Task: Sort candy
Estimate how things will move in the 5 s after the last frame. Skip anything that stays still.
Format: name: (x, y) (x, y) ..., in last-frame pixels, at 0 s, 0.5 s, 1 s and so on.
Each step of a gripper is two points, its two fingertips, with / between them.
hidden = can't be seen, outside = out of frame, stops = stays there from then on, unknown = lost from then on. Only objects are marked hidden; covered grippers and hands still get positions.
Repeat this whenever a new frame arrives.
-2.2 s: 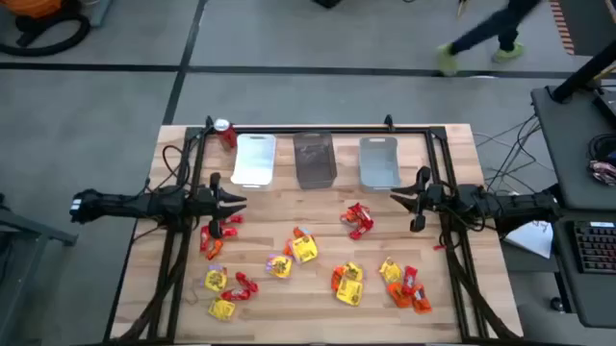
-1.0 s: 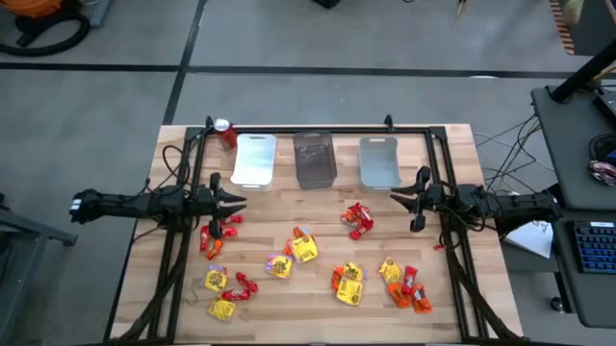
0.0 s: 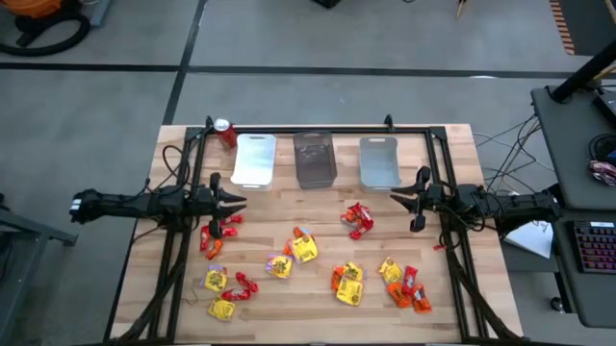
robot's left gripper: (246, 201)/(247, 206) (246, 201)/(247, 206) (246, 199)/(245, 204) (239, 186)/(239, 190) (249, 192)/(249, 196) (254, 196)/(254, 200) stops
robot's right gripper: (388, 197)/(389, 194) (388, 197)/(389, 194) (388, 197)/(389, 194) (388, 197)/(388, 195) (382, 195)/(383, 193) (377, 190)/(379, 187) (362, 189)/(364, 186) (354, 223)/(354, 218) (350, 229)/(351, 218) (351, 224)/(352, 221) (348, 219)/(348, 219)

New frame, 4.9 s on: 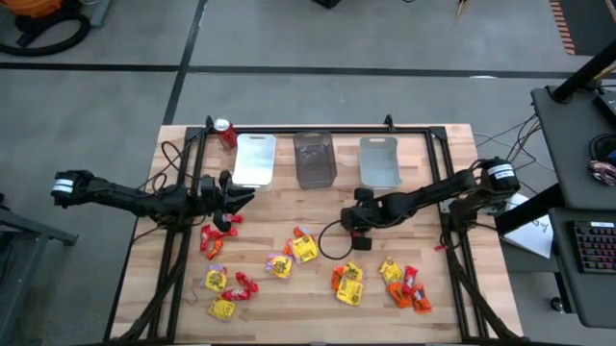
small orange candy: hidden (324, 201) (321, 140) (319, 152) (316, 163) (313, 175) stops
robot's left gripper: (255, 192)/(255, 196) (256, 192)/(255, 196) (258, 194)/(257, 197) (258, 194)/(258, 198) (266, 202)/(265, 206) (280, 246)/(279, 251) (296, 246)/(293, 261) (304, 249)/(300, 265) (302, 253)/(301, 258) (300, 255)/(300, 255) (299, 254)/(298, 260)
robot's right gripper: (350, 221)/(350, 220) (325, 203)/(325, 202) (320, 145)/(320, 145) (318, 151)/(321, 146) (320, 182)/(322, 174) (343, 227)/(343, 219) (351, 238)/(351, 229) stops

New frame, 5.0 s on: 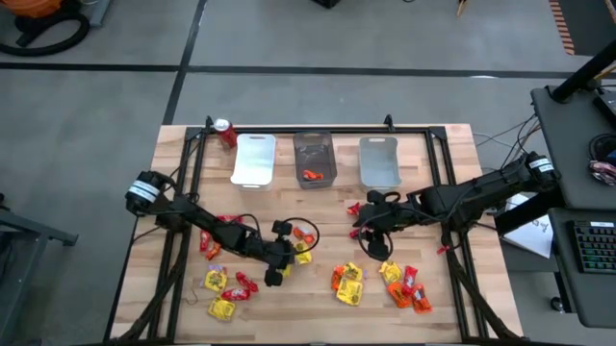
yellow candy packet: (301, 252) (301, 252) (302, 252) (302, 251) (299, 240) (294, 215) (289, 190) hidden hidden hidden hidden
robot's left gripper: (299, 254)/(298, 260) (299, 255)/(297, 262) (299, 255)/(297, 263) (297, 256)/(297, 257) (295, 249)/(295, 249) (296, 234)/(296, 234) (283, 193)/(283, 193) (261, 154)/(261, 154) (254, 155)/(254, 155) (257, 153)/(260, 156) (264, 156)/(267, 160)
robot's right gripper: (354, 236)/(354, 228) (354, 236)/(354, 227) (354, 236)/(354, 227) (354, 236)/(354, 227) (353, 234)/(353, 226) (349, 232)/(349, 225) (347, 228)/(347, 223) stops

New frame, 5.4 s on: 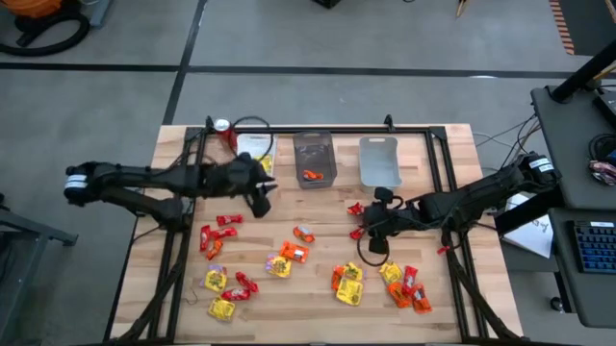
red wrapped candy: (361, 230) (361, 230) hidden hidden hidden hidden hidden (377, 147) (373, 152) (374, 156) (374, 157)
robot's left gripper: (275, 181)/(277, 186) (277, 203)/(279, 208) (277, 202)/(278, 207) (277, 202)/(278, 207) (277, 202)/(278, 207) (278, 204)/(280, 209) (278, 204)/(280, 209) (278, 204)/(280, 209) (278, 204)/(280, 209) (280, 216)/(281, 221) (286, 240)/(285, 250)
robot's right gripper: (359, 226)/(361, 217) (359, 233)/(359, 221) (362, 236)/(359, 225) (359, 234)/(358, 230) (357, 237)/(356, 235) (337, 219)/(336, 217) (364, 163)/(365, 162) (379, 149)/(379, 148) (377, 152)/(380, 145) (371, 162)/(374, 155) (373, 195)/(375, 187)

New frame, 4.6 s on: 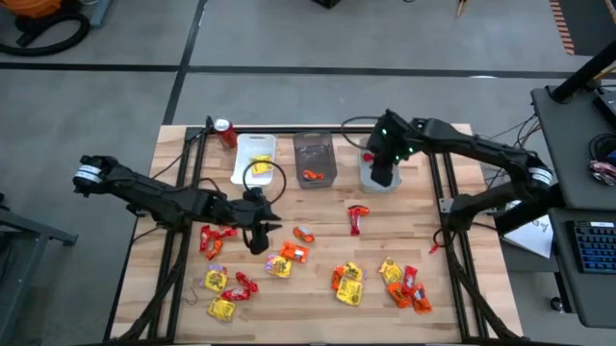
orange candy packet: (294, 252) (294, 252) (294, 252) (295, 252) (294, 250) (297, 224) (301, 218) (304, 219) (307, 220) (306, 201) (311, 158)
robot's left gripper: (281, 222)/(281, 227) (289, 243)/(286, 255) (294, 251)/(291, 263) (292, 253)/(291, 258) (293, 254)/(292, 255) (295, 228)/(295, 228) (303, 223)/(303, 223) (307, 222)/(307, 222) (307, 222)/(307, 222) (299, 207)/(300, 212) (279, 184)/(281, 190)
robot's right gripper: (370, 167)/(372, 161) (375, 200)/(377, 191) (373, 209)/(375, 200) (371, 209)/(373, 200) (365, 214)/(366, 206) (351, 225)/(350, 216) (324, 226)/(323, 214) (311, 227)/(310, 215) (310, 219)/(310, 218) (310, 192)/(310, 192) (320, 145)/(320, 145)

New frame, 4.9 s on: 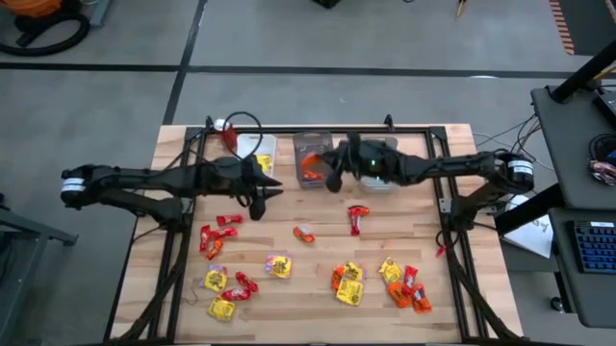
orange candy packet: (312, 161) (307, 145) (306, 145) (308, 148) stops
red wrapped candy: (229, 220) (229, 220) (229, 220) hidden hidden hidden hidden hidden hidden (281, 215) (300, 218)
robot's left gripper: (281, 185)/(282, 191) (278, 185)/(279, 190) (262, 198)/(263, 202) (248, 211)/(250, 215) (243, 221)/(243, 228) (239, 218)/(241, 229) (237, 213)/(239, 224) (237, 217)/(239, 223) (242, 219)/(242, 220) (281, 214)/(281, 215) (306, 214)/(306, 215)
robot's right gripper: (317, 153)/(317, 153) (312, 140)/(312, 140) (311, 139)/(311, 139) (310, 142)/(315, 137) (309, 150)/(315, 141) (335, 168)/(340, 156) (344, 183)/(347, 170) (342, 190)/(345, 177) (343, 194)/(345, 181) (335, 215)/(336, 202) (314, 221)/(315, 208)

